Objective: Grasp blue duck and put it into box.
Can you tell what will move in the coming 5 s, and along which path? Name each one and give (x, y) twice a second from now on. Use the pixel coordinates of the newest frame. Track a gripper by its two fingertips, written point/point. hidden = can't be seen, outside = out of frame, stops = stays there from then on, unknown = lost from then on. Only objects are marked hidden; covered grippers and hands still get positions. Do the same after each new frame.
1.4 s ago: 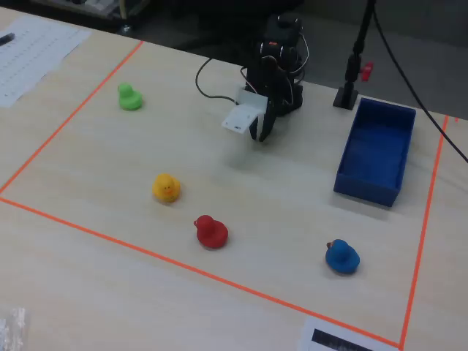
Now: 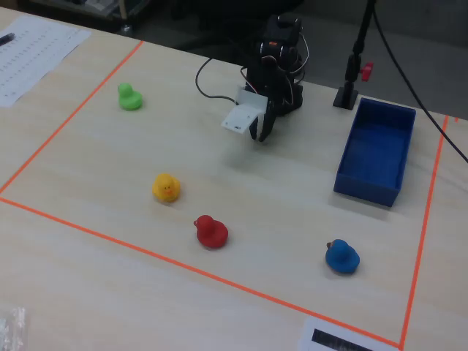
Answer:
gripper: (256, 140)/(258, 141) (256, 140)/(258, 141) (256, 140)/(257, 140) (252, 128)/(273, 136) (285, 175)/(323, 188) (306, 218)/(345, 231) (324, 237)/(362, 249) (322, 247)/(358, 260) (322, 252)/(328, 254) (319, 218)/(323, 220) (366, 136)/(371, 137)

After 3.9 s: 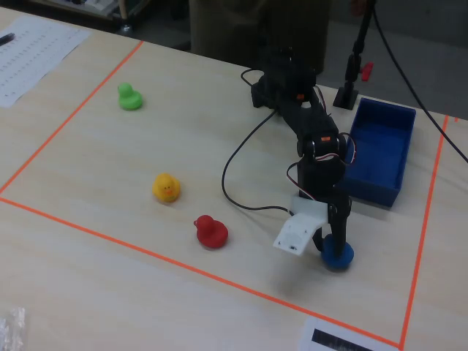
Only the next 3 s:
blue rubber duck: (337, 252) hidden hidden hidden (369, 154) stops
gripper: (322, 253)/(331, 256) (319, 237)/(323, 239) (362, 143)/(366, 144) (365, 130)/(376, 133) (324, 150)/(345, 154) (257, 151)/(257, 151) (257, 145)/(257, 145)

